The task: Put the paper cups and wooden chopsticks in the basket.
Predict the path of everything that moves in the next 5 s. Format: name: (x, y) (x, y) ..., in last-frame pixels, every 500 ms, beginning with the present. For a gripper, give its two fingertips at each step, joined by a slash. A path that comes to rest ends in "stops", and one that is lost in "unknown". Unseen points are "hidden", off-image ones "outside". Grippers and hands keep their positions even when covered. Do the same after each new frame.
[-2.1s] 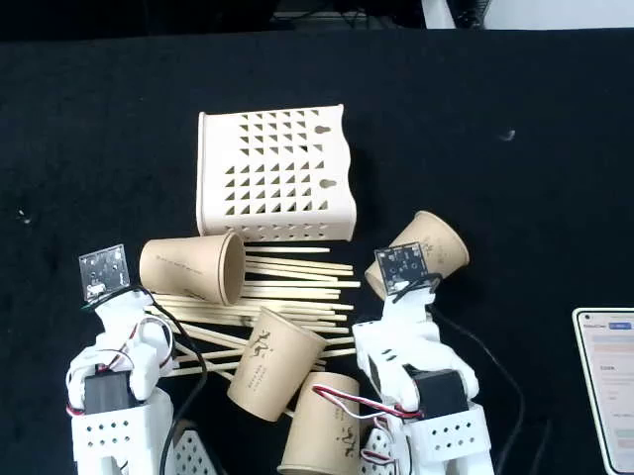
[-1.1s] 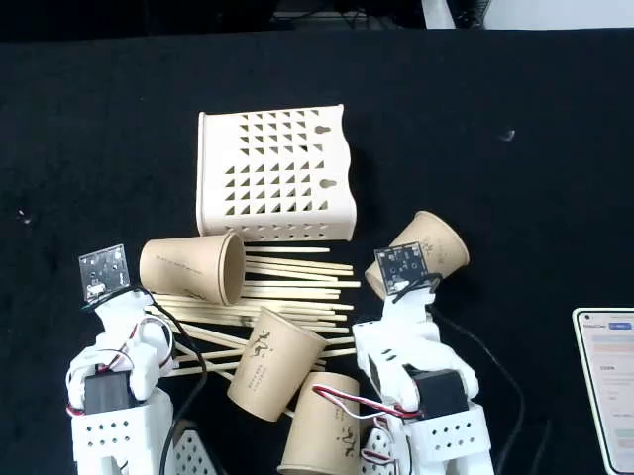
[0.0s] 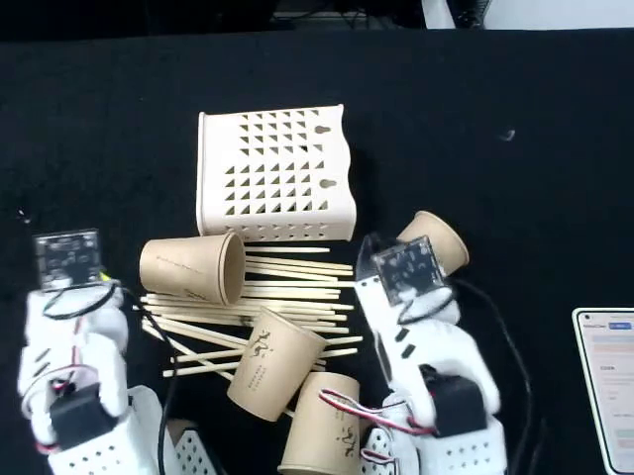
beige perforated plastic basket: (275, 174) (275, 174) (275, 174) (275, 174) (275, 174) (275, 174) (266, 170) (196, 139) (164, 137) (164, 137) (177, 135)
left gripper: (101, 273)/(79, 279) (42, 178)/(0, 213) (132, 163)/(70, 180) (191, 140)/(129, 148) (165, 156)/(124, 163) (172, 135)/(124, 146) (193, 156)/(149, 161) (99, 123)/(57, 143) (71, 103)/(34, 121) (126, 116)/(94, 123) (163, 135)/(135, 145)
right gripper: (371, 235)/(394, 237) (432, 208)/(482, 192) (376, 150)/(419, 143) (355, 193)/(391, 186) stops

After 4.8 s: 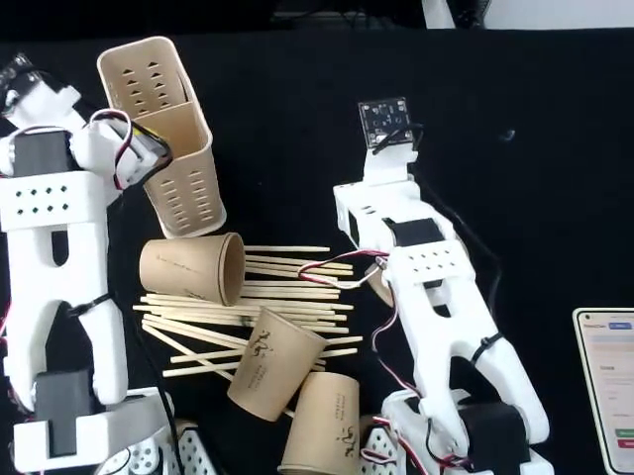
beige perforated plastic basket: (164, 137) (196, 132) (223, 135) (210, 142) (216, 153) (229, 191) (225, 191) (222, 190) stops
brown paper cup: (417, 259) (417, 259) (417, 259) (417, 259) (417, 259) (417, 259) (417, 259) (417, 259) (417, 259) (413, 268) (428, 220)
brown paper cup: (193, 268) (193, 268) (193, 268) (193, 268) (193, 271) (190, 284) stops
wooden chopstick: (231, 249) (231, 249) (231, 250) (231, 252) (232, 256) (237, 264) stops
left gripper: (156, 132)/(124, 143) (173, 140)/(152, 147) (188, 145)/(171, 147) (168, 140)/(145, 142) (171, 148)/(153, 149) (178, 154)/(155, 159) (159, 179)/(126, 185) (140, 205)/(98, 211) (129, 234)/(81, 245) (139, 253)/(99, 265) (140, 256)/(103, 267)
right gripper: (355, 196)/(391, 189) (355, 196)/(391, 189) (355, 196)/(391, 189) (355, 197)/(391, 190) (355, 197)/(391, 190) (360, 200)/(396, 193) (384, 207)/(419, 196) (408, 214)/(443, 200) (424, 228)/(454, 213) (420, 237)/(430, 230) (428, 220)/(438, 212)

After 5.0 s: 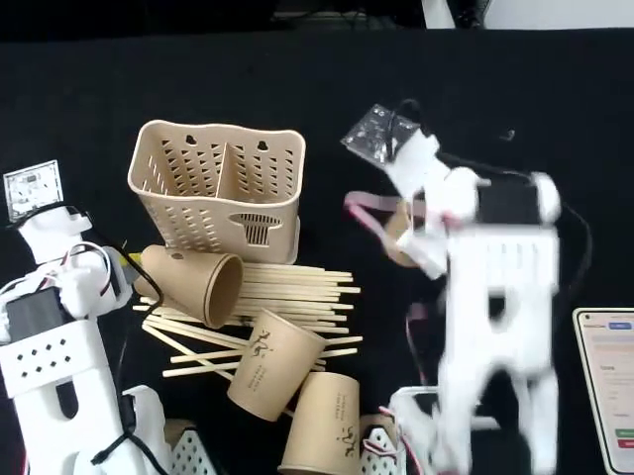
brown paper cup: (428, 220) (320, 142) (281, 136) (262, 146) (249, 152) (253, 164) (257, 169) stops
left gripper: (140, 256)/(103, 267) (103, 246)/(71, 255) (95, 243)/(64, 252) (92, 243)/(63, 253) (86, 245)/(58, 253) (85, 245)/(57, 253) (85, 245)/(57, 253) (78, 247)/(51, 255) (44, 255)/(20, 263) (28, 258)/(5, 267) (28, 258)/(5, 267)
right gripper: (428, 220)/(438, 212) (319, 173)/(329, 164) (281, 164)/(291, 155) (261, 166)/(271, 156) (240, 169)/(251, 158) (240, 156)/(258, 137) (233, 204)/(254, 181) (233, 293)/(247, 267) (221, 330)/(216, 299) (209, 322)/(200, 294) (202, 311)/(197, 288)

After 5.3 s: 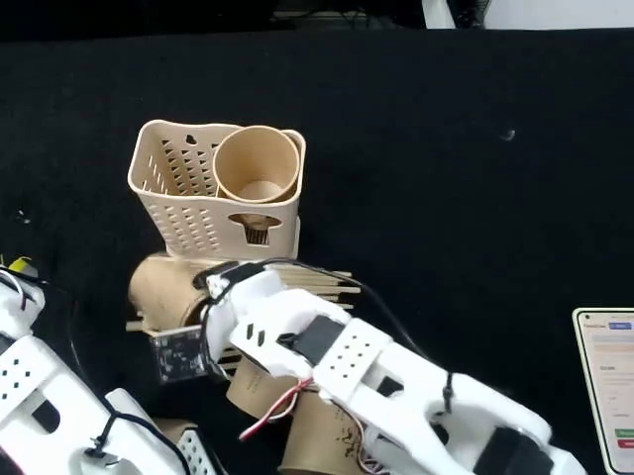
brown paper cup: (178, 296) (203, 266) (254, 143) (248, 148) (256, 163) stops
brown paper cup: (273, 366) (273, 366) (273, 366) (273, 366) (273, 366) (273, 366) (273, 366) (270, 363) (246, 372) (238, 378) (241, 382)
wooden chopstick: (225, 324) (222, 343) stops
left gripper: (28, 258)/(5, 267) (38, 256)/(15, 264) (64, 249)/(40, 255) (56, 256)/(42, 264) (52, 260)/(42, 267) stops
right gripper: (198, 305)/(195, 285) (225, 240)/(226, 229) (284, 104)/(295, 99) (277, 113)/(291, 106) (291, 133)/(323, 122) (303, 238)/(332, 218) (295, 350)/(309, 319) (290, 350)/(305, 319) (278, 372)/(285, 337) (271, 374)/(280, 336) (269, 362)/(283, 322)

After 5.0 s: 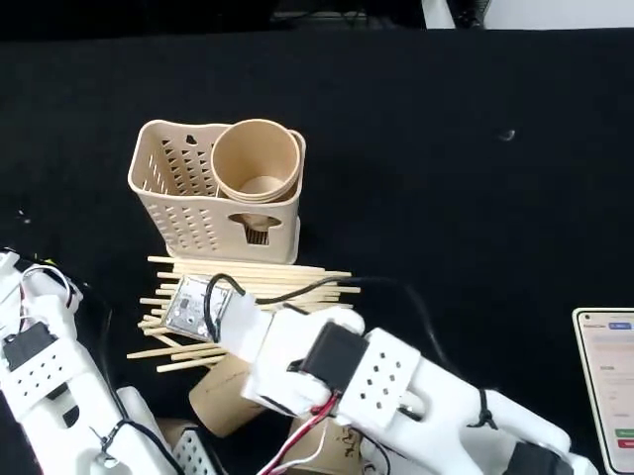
brown paper cup: (241, 382) (236, 369) (247, 326) (292, 244) (315, 154) (275, 135) (242, 126) (252, 153) (255, 158) stops
left gripper: (52, 260)/(42, 267) (52, 260)/(42, 267) (52, 260)/(42, 267) (52, 260)/(42, 267) (52, 260)/(42, 267) (52, 260)/(42, 267) (52, 260)/(42, 267) (52, 260)/(42, 267) (52, 260)/(42, 267) (42, 272)/(31, 279) (29, 286)/(18, 293)
right gripper: (269, 362)/(283, 322) (262, 350)/(271, 332) (262, 331)/(268, 321) (299, 262)/(307, 253) (317, 181)/(327, 173) (273, 164)/(282, 155) (235, 155)/(246, 142) (227, 171)/(247, 146) (289, 326)/(299, 292) (298, 383)/(304, 349) (288, 406)/(293, 375)

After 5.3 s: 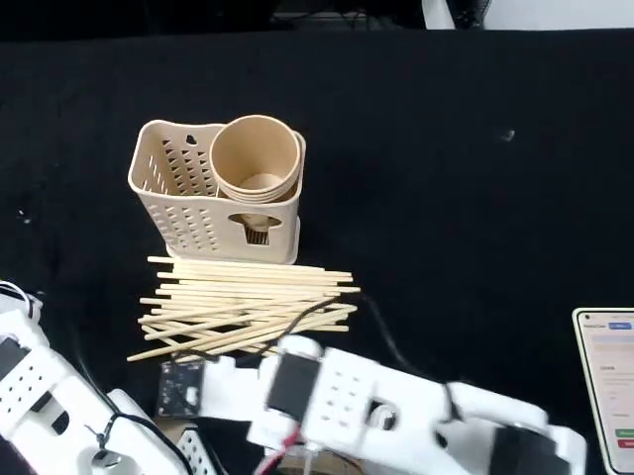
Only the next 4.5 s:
brown paper cup: (322, 427) (322, 427) (322, 427) (324, 426) (333, 397) (336, 400) (336, 404) (333, 401) (332, 399) (334, 396)
right gripper: (282, 421)/(287, 391) (285, 417)/(292, 389) (302, 395)/(315, 369) (320, 389)/(334, 367) (339, 347)/(359, 330) (357, 309)/(381, 292) (357, 318)/(379, 296) (345, 357)/(362, 329) (335, 388)/(349, 354) (341, 382)/(353, 361)

